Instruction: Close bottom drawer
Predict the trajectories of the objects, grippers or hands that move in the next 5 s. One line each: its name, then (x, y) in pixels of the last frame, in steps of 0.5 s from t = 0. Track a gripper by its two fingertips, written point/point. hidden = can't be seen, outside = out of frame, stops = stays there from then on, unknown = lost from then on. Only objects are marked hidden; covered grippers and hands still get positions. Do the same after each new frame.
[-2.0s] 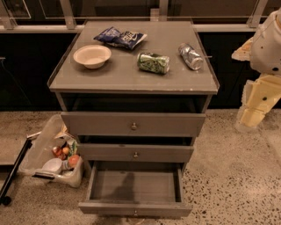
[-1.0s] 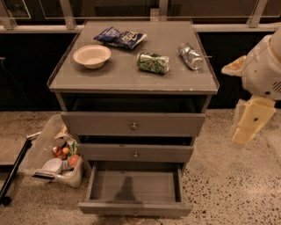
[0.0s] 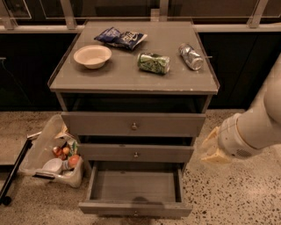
robot gripper with yellow fingers: (201, 147)/(201, 159) (201, 152)/(201, 160) (194, 161)/(194, 167) (184, 171)/(184, 176) (174, 181)/(174, 186) (174, 191)/(174, 195) (174, 194)/(174, 198) (171, 194)/(171, 197) (170, 194)/(169, 197) (172, 195)/(171, 198) (172, 196)/(172, 199)

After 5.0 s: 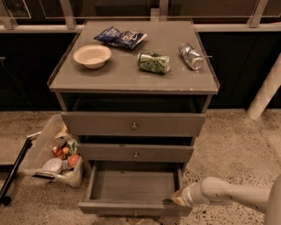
grey wooden drawer with knob: (136, 190) (136, 190) (136, 190) (136, 190) (136, 190) (136, 190) (136, 190) (136, 185) (136, 183) (136, 179) (136, 174)
robot gripper with yellow fingers: (172, 196)/(172, 199) (166, 203)/(166, 207) (162, 211)/(162, 214) (159, 215)/(159, 219) (159, 215)/(159, 219) (159, 214)/(158, 220) (161, 211)/(157, 223) (159, 206)/(157, 222) (152, 204)/(151, 213) (148, 199)/(147, 203) (146, 188)/(146, 190)

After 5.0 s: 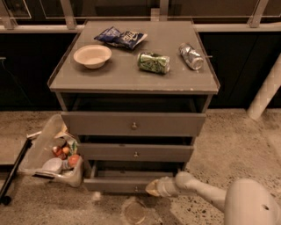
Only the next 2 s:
grey wooden drawer with knob: (136, 174) (136, 170) (137, 167) stops
robot gripper with yellow fingers: (146, 188)/(146, 190) (151, 183)/(151, 185) (154, 179)/(154, 181) (154, 178)/(152, 183) (155, 177)/(150, 188)

